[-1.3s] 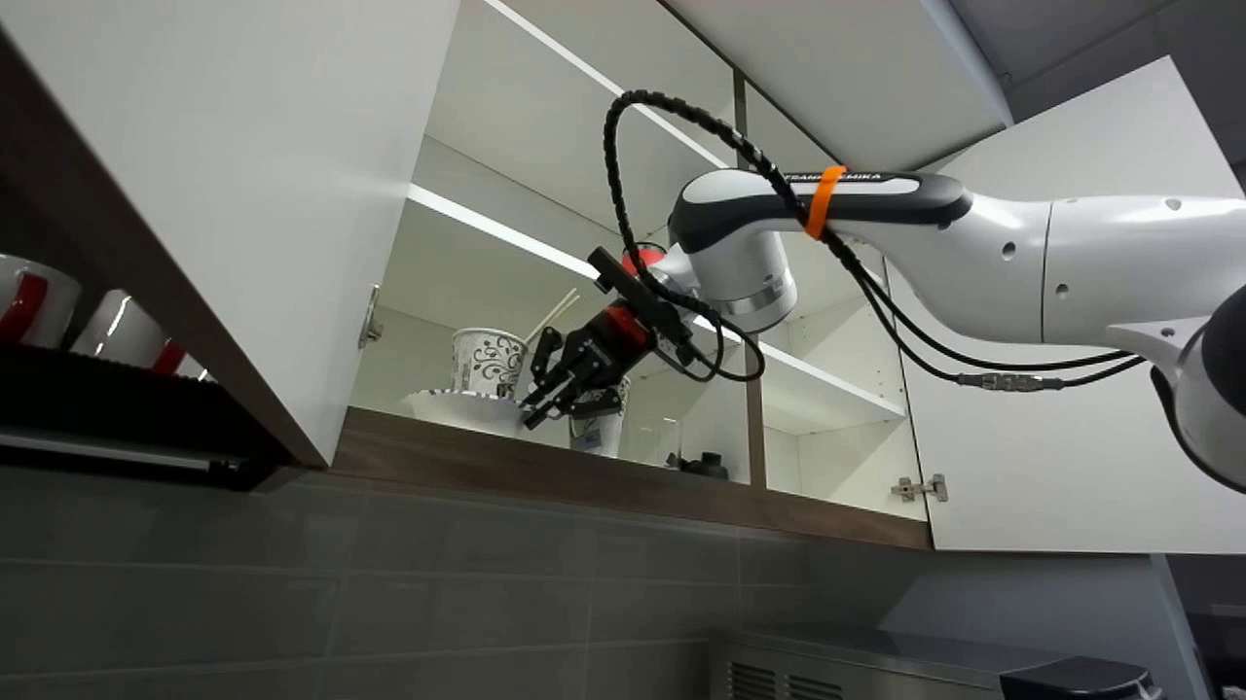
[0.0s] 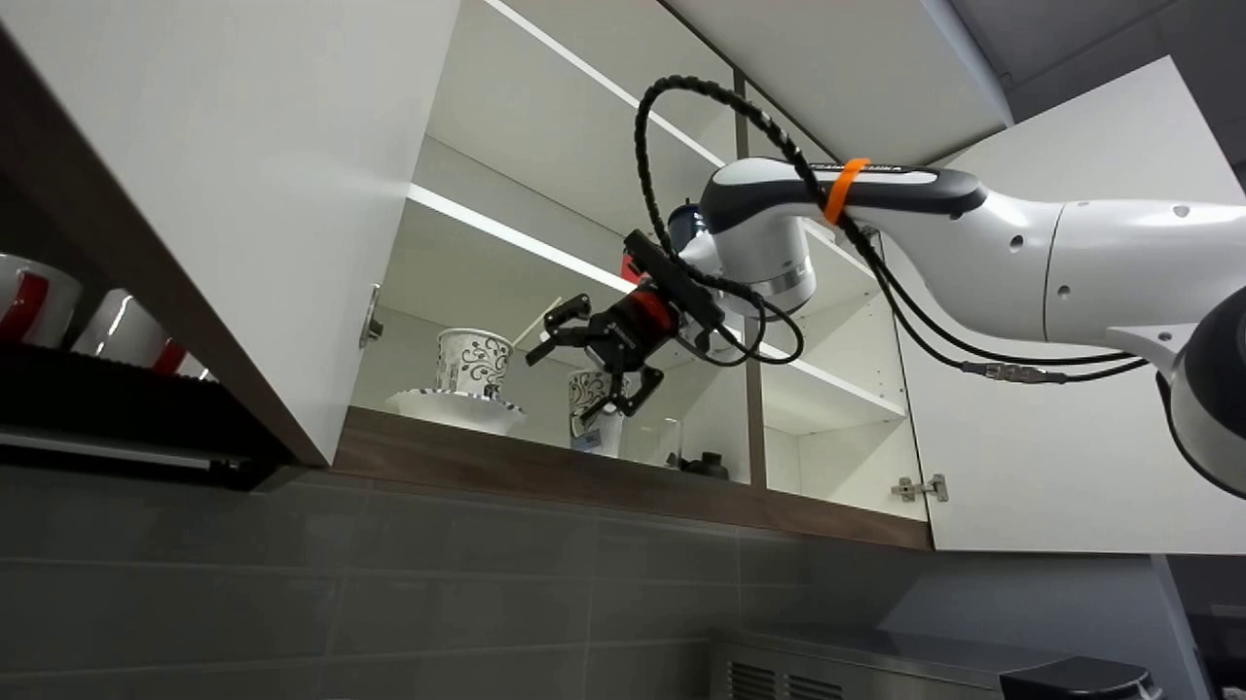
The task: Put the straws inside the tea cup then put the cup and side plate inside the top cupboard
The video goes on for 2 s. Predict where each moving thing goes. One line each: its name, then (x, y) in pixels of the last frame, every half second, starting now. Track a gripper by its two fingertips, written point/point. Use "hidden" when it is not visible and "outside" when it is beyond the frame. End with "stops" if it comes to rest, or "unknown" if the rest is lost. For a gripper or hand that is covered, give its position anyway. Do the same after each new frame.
gripper: (579, 424)/(529, 368) (611, 393)/(570, 329) (632, 352)/(613, 285) (694, 343)/(695, 275) (781, 386)/(789, 315)

